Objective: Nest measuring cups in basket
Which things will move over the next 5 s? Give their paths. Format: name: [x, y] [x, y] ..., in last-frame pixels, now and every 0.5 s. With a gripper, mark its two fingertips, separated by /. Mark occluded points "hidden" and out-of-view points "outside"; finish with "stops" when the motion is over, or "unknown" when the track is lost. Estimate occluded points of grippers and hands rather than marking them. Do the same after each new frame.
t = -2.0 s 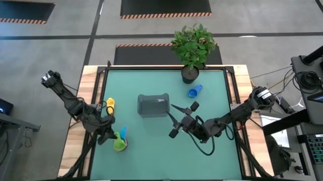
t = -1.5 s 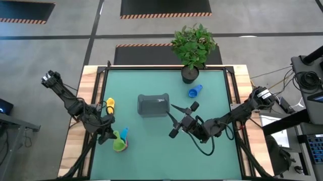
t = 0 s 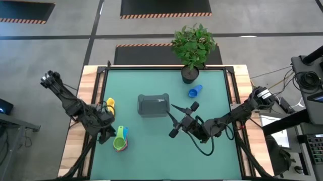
robot's left gripper: [115, 132]/[116, 135] [115, 131]/[115, 131] [116, 129]/[116, 129] [116, 129]/[116, 129] [118, 130]/[118, 130] [119, 130]/[119, 130] [120, 131]/[120, 131] [120, 131]/[120, 131] [120, 131]/[120, 131] [129, 126]/[129, 126] [133, 123]/[133, 123]
robot's right gripper: [167, 110]/[171, 104] [167, 110]/[171, 105] [167, 110]/[171, 105] [167, 110]/[171, 105] [167, 110]/[171, 105] [167, 110]/[171, 105] [167, 110]/[171, 105] [167, 110]/[171, 105] [167, 110]/[171, 105] [170, 106]/[174, 102] [162, 109]/[164, 106]

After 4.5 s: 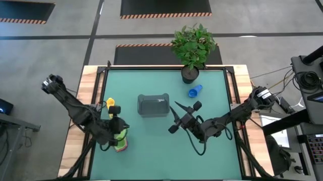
dark blue measuring cup: [195, 92] [195, 92] hidden hidden hidden hidden hidden hidden hidden [147, 120] [134, 124]
robot's right gripper: [170, 106]/[174, 102] [162, 109]/[164, 106] [190, 94]/[193, 92] [189, 93]/[192, 90] [187, 96]/[190, 92] [187, 95]/[189, 92] [187, 96]/[188, 95] [181, 109]/[182, 108] [165, 121]/[166, 120] [147, 128]/[147, 127] [135, 133]/[135, 132]

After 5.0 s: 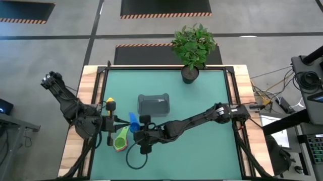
dark blue measuring cup: [134, 124] [125, 131] [120, 135] [121, 136] [122, 135] [122, 135] [122, 132] [122, 125] [123, 120] hidden hidden
robot's left gripper: [131, 124]/[131, 124] [127, 129]/[127, 129] [127, 129]/[127, 129] [127, 129]/[127, 129] [127, 129]/[127, 129] [127, 129]/[127, 129] [127, 129]/[127, 129] [126, 127]/[126, 127] [127, 124]/[127, 124] [125, 119]/[125, 119] [125, 113]/[127, 116]
robot's right gripper: [135, 133]/[135, 132] [127, 138]/[127, 136] [122, 144]/[122, 143] [123, 144]/[123, 142] [123, 144]/[122, 141] [121, 146]/[121, 144] [120, 146]/[120, 144] [125, 149]/[125, 148] [149, 140]/[149, 140] [156, 131]/[156, 131] [163, 120]/[163, 120]

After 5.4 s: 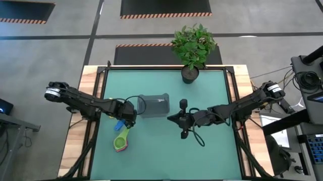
dark blue measuring cup: [121, 122] [121, 122] [120, 119] [123, 115] [132, 127] [136, 137] [139, 136] [140, 134] [141, 131] [141, 128] [132, 129]
robot's left gripper: [124, 112]/[130, 119] [123, 112]/[128, 119] [124, 113]/[128, 118] [129, 97]/[134, 104] [134, 131]/[133, 143] [137, 132]/[138, 144] [140, 132]/[141, 143] [140, 130]/[142, 141] [139, 125]/[143, 137] [123, 122]/[128, 135] [114, 110]/[119, 125]
robot's right gripper: [167, 118]/[167, 118] [166, 118]/[166, 118] [166, 118]/[166, 118] [166, 118]/[166, 118] [163, 130]/[163, 129] [152, 133]/[151, 125] [143, 136]/[142, 126] [143, 134]/[143, 128] [143, 133]/[143, 128] [147, 126]/[147, 120] [141, 126]/[140, 121]

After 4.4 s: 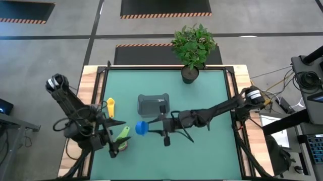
dark blue measuring cup: [142, 128] [134, 129] [128, 131] [126, 137] [124, 140] stops
robot's left gripper: [126, 123]/[130, 136] [115, 112]/[121, 127] [113, 106]/[119, 121] [113, 107]/[119, 122] [113, 107]/[119, 122] [114, 106]/[121, 120] [122, 118]/[127, 127] [140, 144]/[139, 147] [142, 139]/[142, 139] [136, 139]/[136, 139] [134, 137]/[134, 137]
robot's right gripper: [146, 129]/[145, 124] [143, 125]/[142, 120] [133, 133]/[132, 128] [133, 136]/[131, 132] [133, 138]/[130, 133] [138, 136]/[136, 131] [159, 134]/[158, 132] [157, 133]/[157, 133] [161, 127]/[161, 127] stops

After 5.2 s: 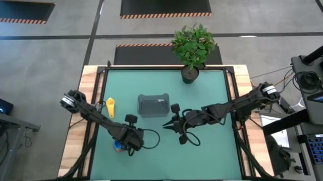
robot's left gripper: [133, 131]/[133, 131] [134, 132]/[134, 132] [136, 135]/[136, 135] [132, 132]/[132, 132] [135, 133]/[135, 133] [130, 130]/[130, 130] [129, 130]/[129, 130] [125, 115]/[125, 115] [113, 101]/[113, 101] [112, 102]/[114, 103] [112, 101]/[116, 104]

